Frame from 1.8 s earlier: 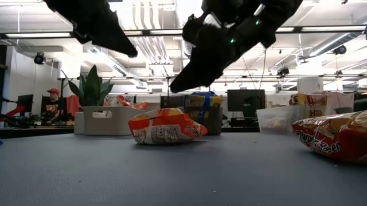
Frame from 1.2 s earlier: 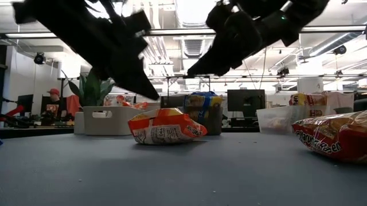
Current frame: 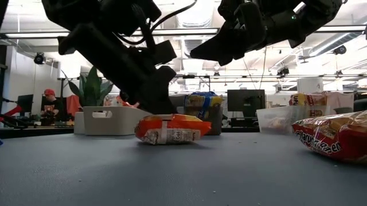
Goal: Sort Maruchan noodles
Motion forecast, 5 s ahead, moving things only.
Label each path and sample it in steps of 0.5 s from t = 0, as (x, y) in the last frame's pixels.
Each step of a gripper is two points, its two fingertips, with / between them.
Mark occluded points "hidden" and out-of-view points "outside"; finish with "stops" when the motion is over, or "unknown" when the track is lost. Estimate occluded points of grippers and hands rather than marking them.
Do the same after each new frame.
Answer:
orange ramen packet: (171, 129) (127, 130) (122, 128) (122, 128) (122, 128) (122, 128) (122, 128) (123, 128) (125, 128) stops
robot's left gripper: (174, 127)/(174, 127) (138, 123)/(138, 123) (128, 104)/(128, 104) (110, 104)/(110, 104) (107, 90)/(107, 90) (106, 98)/(110, 94) (107, 99)/(116, 91) (106, 101)/(116, 93) (105, 103)/(116, 93) (96, 120)/(114, 110) (105, 129)/(125, 116)
robot's right gripper: (191, 53)/(190, 54) (192, 56)/(192, 57) (199, 81)/(199, 82) (197, 76)/(199, 82) (182, 70)/(184, 80) (160, 86)/(161, 87) (144, 97)/(144, 97) (140, 126)/(140, 126) (150, 139)/(150, 139) stops

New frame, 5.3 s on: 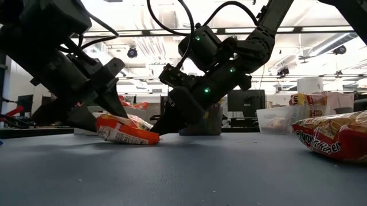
orange ramen packet: (127, 129) (128, 128) (128, 126) (136, 119) (130, 129) stops
robot's left gripper: (108, 131)/(126, 119) (115, 128)/(127, 121) (116, 127)/(126, 121) (121, 98)/(128, 94) (117, 75)/(121, 73) (117, 76)/(122, 74) (114, 78)/(124, 73) (103, 109)/(118, 100) (102, 122)/(119, 111) (113, 122)/(127, 108) (124, 130)/(139, 118)
robot's right gripper: (150, 139)/(150, 139) (149, 137)/(149, 137) (149, 122)/(151, 123) (164, 70)/(165, 73) (183, 65)/(183, 69) (154, 110)/(155, 111) (150, 140)/(150, 140) (153, 150)/(153, 150) stops

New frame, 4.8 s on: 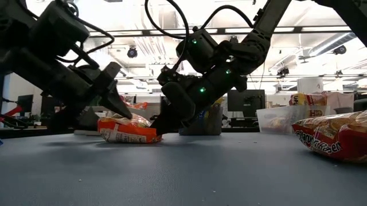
orange ramen packet: (129, 128) (131, 126) (133, 125) (135, 110) (131, 76) (120, 67) (106, 80) (110, 96) (111, 108) (110, 110) (110, 112)
robot's left gripper: (115, 129)/(130, 116) (131, 129)/(142, 120) (132, 128)/(142, 120) (137, 109)/(146, 101) (135, 76)/(142, 67) (114, 50)/(122, 48) (102, 66)/(110, 68) (109, 81)/(116, 86) (110, 94)/(117, 99) (112, 95)/(121, 101) (123, 82)/(133, 88)
robot's right gripper: (152, 149)/(152, 149) (152, 149)/(152, 149) (155, 129)/(157, 130) (169, 73)/(169, 75) (184, 52)/(185, 56) (185, 55)/(186, 58) (186, 57)/(186, 60) (186, 59)/(187, 61) stops

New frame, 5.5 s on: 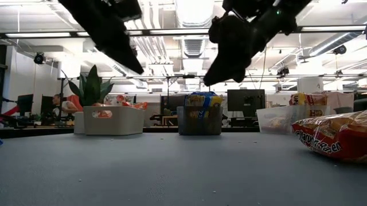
blue and yellow ramen packet: (1, 142) (1, 142) (1, 142) (1, 142) (1, 142) hidden hidden (83, 112) (111, 100) (116, 89) (135, 72)
dark red ramen packet: (337, 137) (337, 137) (337, 137) (334, 137) (326, 137) stops
robot's left gripper: (141, 71)/(143, 72) (137, 56)/(139, 59) (140, 51)/(141, 57) (69, 93)/(68, 89) outside outside outside (128, 87)/(128, 87) (136, 65)/(136, 65) (142, 48)/(142, 48) (168, 26)/(168, 26)
robot's right gripper: (204, 81)/(205, 84) (294, 88)/(294, 91) outside outside (332, 116)/(332, 116) (314, 116)/(314, 116) (301, 113)/(301, 113) (253, 85)/(253, 86) (204, 50)/(202, 51) (174, 60)/(168, 62) (156, 56)/(148, 61)

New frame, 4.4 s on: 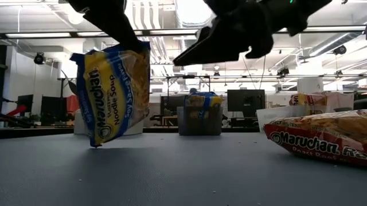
blue and yellow ramen packet: (112, 92) (132, 75) (142, 74) (148, 80) (168, 83) (192, 57) (200, 71) (200, 98) (201, 107) stops
robot's left gripper: (140, 50)/(140, 50) (162, 32)/(162, 32) (170, 23)/(170, 23) (162, 20)/(163, 17) (136, 16)/(135, 22) (119, 21)/(123, 21) (127, 22)/(133, 16) (127, 23)/(133, 17) (127, 23)/(133, 17) (127, 23)/(133, 18) (127, 23)/(134, 20)
robot's right gripper: (179, 61)/(175, 62) (162, 58)/(154, 62) (154, 57)/(147, 61) (157, 63)/(150, 67) (172, 71)/(170, 75) (192, 37)/(194, 40) (198, 62)/(200, 63) (194, 95)/(197, 95) (194, 95)/(199, 96) (195, 87)/(201, 89) (198, 71)/(202, 73)

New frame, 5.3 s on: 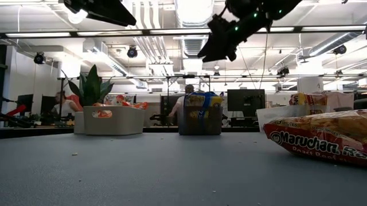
orange ramen packet: hidden hidden hidden hidden hidden hidden (276, 114) (200, 108) (133, 121) (124, 132) (124, 132)
robot's left gripper: (128, 24)/(135, 22) (128, 24)/(135, 23) (128, 24)/(135, 23) (128, 24)/(135, 23) (128, 25)/(134, 25) (128, 25)/(135, 25) (128, 25)/(135, 25) (128, 26)/(135, 26) (130, 29)/(137, 29) (131, 31)/(139, 31) (131, 31)/(139, 31)
robot's right gripper: (197, 57)/(202, 61) (220, 55)/(223, 67) (292, 63)/(298, 78) (311, 84)/(306, 95) (331, 126)/(313, 127) (324, 141)/(315, 140) (291, 128)/(291, 128) (185, 77)/(185, 77) (179, 67)/(179, 67) stops

